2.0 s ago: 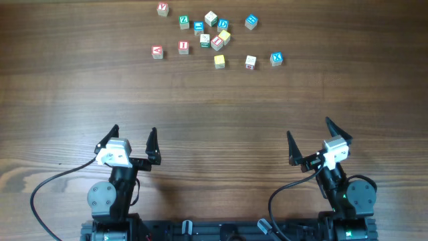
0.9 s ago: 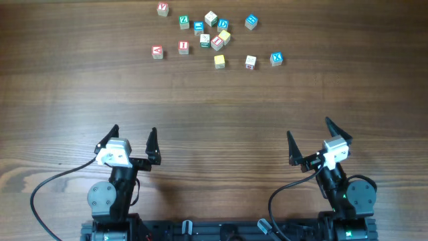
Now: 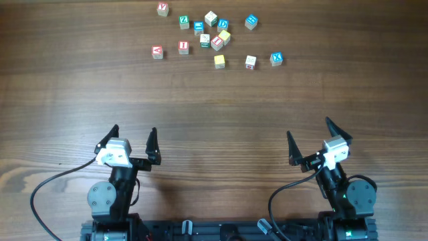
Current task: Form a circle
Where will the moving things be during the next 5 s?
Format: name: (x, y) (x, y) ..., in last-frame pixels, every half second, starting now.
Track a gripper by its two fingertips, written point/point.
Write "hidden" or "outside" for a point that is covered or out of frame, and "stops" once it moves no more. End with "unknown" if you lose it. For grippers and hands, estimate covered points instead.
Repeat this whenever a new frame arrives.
robot's left gripper: (119, 126)/(154, 129) (119, 126)/(154, 129) (119, 126)/(154, 129) (119, 126)/(154, 129) (128, 136)/(158, 134) (124, 97)/(155, 87) (125, 45)/(159, 38) (123, 24)/(157, 22) (150, 36)/(150, 36) (150, 43)/(156, 43) (151, 49)/(164, 48)

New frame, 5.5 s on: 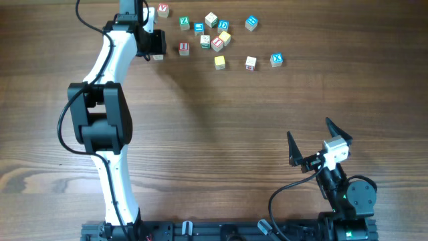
red letter A block: (158, 53) hidden hidden hidden (159, 54) (158, 53) (157, 64) (157, 74) stops
robot's left gripper: (151, 47)/(166, 46) (152, 52)/(168, 51) (155, 52)/(169, 52) (155, 54)/(168, 53) (154, 51)/(167, 51) (156, 50)/(165, 50) (142, 35)/(152, 35) (120, 18)/(136, 16) (131, 66)/(161, 59) (152, 62)/(167, 59) (152, 71)/(167, 68)

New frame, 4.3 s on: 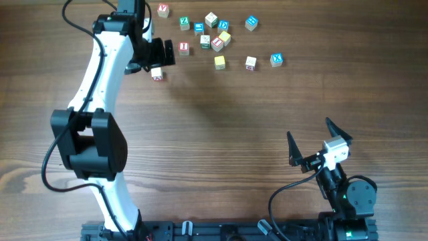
red letter A block: (157, 74) (158, 74) (159, 74) (159, 73) (159, 72) (179, 82) hidden hidden hidden hidden hidden
robot's left gripper: (144, 65)/(171, 59) (150, 67)/(167, 63) (154, 71)/(165, 69) (154, 73)/(165, 71) (155, 73)/(163, 72) (161, 72)/(169, 70) (211, 101)/(218, 101) stops

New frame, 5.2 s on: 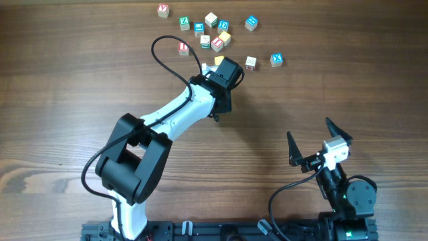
robot's left gripper: (208, 103)/(217, 102) (207, 104)/(218, 103) (207, 103)/(221, 102) (206, 105)/(220, 105) (206, 100)/(214, 100) (198, 98)/(206, 97) (203, 103)/(213, 101) (203, 103)/(212, 101) (199, 103)/(215, 98) (187, 64)/(196, 60) (175, 17)/(175, 17)

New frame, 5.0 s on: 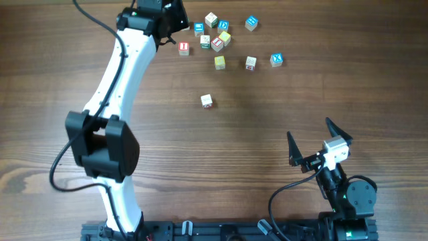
red letter I block: (184, 49) (184, 49) (184, 49) hidden hidden (161, 84) (165, 97) (171, 115) (178, 119) (181, 121) (183, 122)
robot's left gripper: (175, 17)/(175, 17) (182, 37)/(182, 37) (176, 38)/(192, 36) (179, 47)/(192, 46) (182, 46)/(188, 46) (163, 55)/(170, 55) (160, 101)/(168, 99) (172, 114)/(179, 113) (179, 114)/(186, 113) (175, 119)/(187, 119) (173, 124)/(185, 124)

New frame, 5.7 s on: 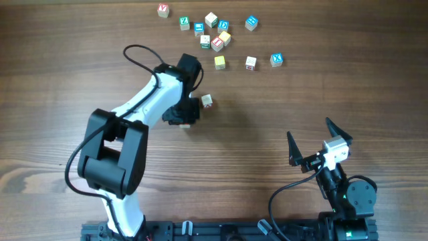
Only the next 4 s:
red letter I block: (185, 122) (202, 121) hidden hidden hidden hidden hidden hidden hidden
robot's left gripper: (181, 123)/(190, 123) (197, 120)/(206, 121) (193, 116)/(202, 117) (191, 114)/(205, 116) (194, 116)/(202, 117) (194, 116)/(202, 116) (194, 116)/(202, 117) (194, 115)/(203, 115) (191, 113)/(201, 114)

